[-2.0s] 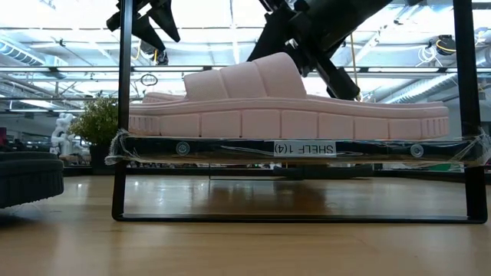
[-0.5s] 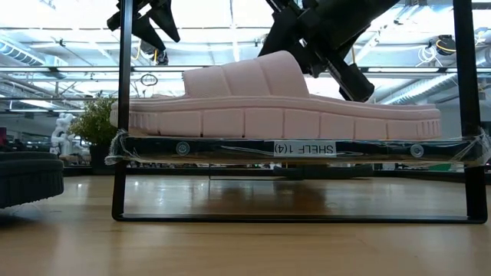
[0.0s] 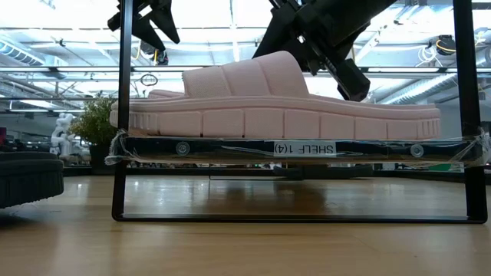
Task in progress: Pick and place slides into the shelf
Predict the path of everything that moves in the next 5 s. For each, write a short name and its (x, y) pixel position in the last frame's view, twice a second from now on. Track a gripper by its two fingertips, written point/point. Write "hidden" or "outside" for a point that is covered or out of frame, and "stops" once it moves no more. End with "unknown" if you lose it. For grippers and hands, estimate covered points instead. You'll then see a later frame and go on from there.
pink slide sandal: (275, 102) (278, 103) (276, 102) (275, 102) (275, 102) (277, 99) (284, 91) (285, 90) (285, 90) (287, 84) (287, 84)
black metal-framed shelf: (299, 130) (299, 130) (299, 130) (299, 130) (299, 130) (302, 131) (309, 133) stops
robot's right gripper: (244, 81)/(244, 81) (254, 94)/(254, 94) (250, 87)/(250, 87) (242, 92)/(242, 92) (244, 99)/(244, 99) (239, 100)/(239, 100) (244, 93)/(244, 93) (244, 90)/(244, 90) (244, 89)/(244, 89) (243, 85)/(245, 88) (235, 72)/(242, 80)

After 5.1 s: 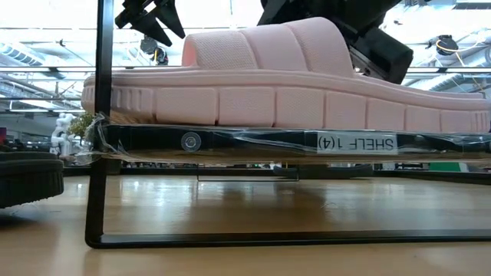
pink slide sandal: (287, 84) (290, 80) (294, 76) (295, 75) (295, 75) (295, 75) (295, 75) (295, 75) (295, 75) (294, 75) (289, 79)
robot's left gripper: (172, 44)/(185, 38) (172, 44)/(185, 38) (172, 44)/(185, 38) (172, 44)/(185, 37) (172, 44)/(185, 37) (172, 45)/(185, 37) (182, 62)/(195, 55) (185, 66)/(201, 52) (204, 88)/(220, 78) (204, 109)/(220, 103) (204, 112)/(217, 108)
robot's right gripper: (235, 70)/(242, 80) (234, 67)/(243, 78) (235, 69)/(244, 79) (236, 71)/(246, 82) (275, 77)/(286, 86) (330, 82)/(342, 90) (313, 71)/(320, 78) (331, 83)/(337, 86) (332, 72)/(337, 75) (337, 61)/(342, 65) (338, 60)/(342, 64)

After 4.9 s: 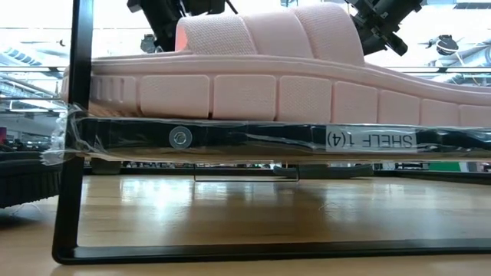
pink slide sandal: (293, 76) (272, 90) stops
black metal-framed shelf: (302, 136) (295, 133) (295, 133) stops
robot's left gripper: (204, 111)/(218, 107) (204, 114)/(216, 111) (211, 112)/(223, 107) (217, 109)/(229, 103) (220, 107)/(232, 101) (222, 107)/(235, 101) (226, 107)/(239, 101) (227, 56)/(238, 40) (206, 16)/outside (204, 19)/outside (204, 20)/outside
robot's right gripper: (338, 60)/(342, 64) (338, 60)/(342, 64) (336, 58)/(341, 62) (337, 58)/(341, 63) (337, 58)/(341, 63) (337, 58)/(341, 63) (337, 59)/(341, 63) (345, 83)/(349, 86) (328, 109)/(334, 115) (314, 126)/(324, 138) (310, 142)/(321, 153)

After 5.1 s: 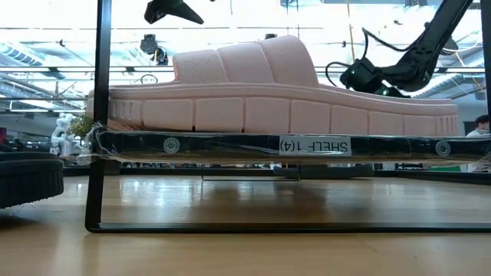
black slide sandal: (324, 166) (324, 166) hidden (317, 55) (293, 28) (257, 47) hidden hidden hidden hidden hidden
robot's left gripper: (203, 21)/(214, 1) (203, 22)/(213, 1) (200, 24)/(211, 4) (198, 28)/(209, 10) (165, 54)/(176, 44) (140, 52)/(150, 50) stops
robot's right gripper: (308, 146)/(319, 157) (310, 151)/(312, 154) (312, 120)/(312, 120) (321, 36)/(321, 36) (294, 3)/(294, 3) (263, 34)/(263, 34) (244, 80)/(244, 80) (250, 92)/(250, 92) (231, 98)/(231, 98) (240, 110)/(240, 110) (244, 114)/(244, 114)

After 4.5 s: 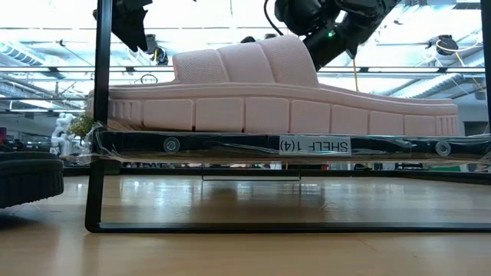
robot's right gripper: (240, 110)/(240, 110) (244, 114)/(244, 114) (243, 114)/(243, 114) (240, 112)/(240, 112) (238, 111)/(238, 111) (235, 109)/(235, 109) (239, 115)/(239, 115) (238, 116)/(239, 118) (236, 114)/(241, 120) (234, 118)/(239, 126) (229, 116)/(234, 124)

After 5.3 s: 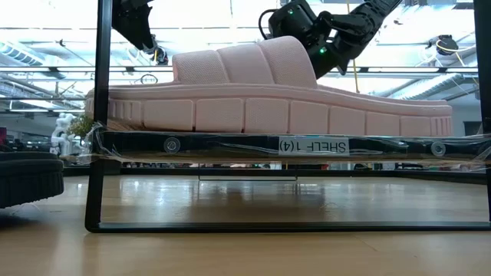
black slide sandal: (28, 179) (28, 179) (28, 179) (28, 179) (28, 179) (28, 179) (28, 179) (28, 179) (28, 179) (31, 180) (40, 183)
robot's left gripper: (143, 49)/(152, 48) (143, 49)/(152, 48) (143, 49)/(152, 48) (143, 49)/(152, 49) (143, 50)/(152, 49) (141, 53)/(149, 47) (45, 51)/(63, 39) outside outside outside outside
robot's right gripper: (230, 118)/(235, 125) (232, 121)/(237, 128) (234, 124)/(239, 131) (234, 123)/(239, 130) (249, 125)/(255, 131) (262, 92)/(268, 99) (270, 65)/(275, 71) (283, 45)/(287, 51) (287, 40)/(291, 46) (286, 37)/(290, 44) (285, 35)/(288, 42)

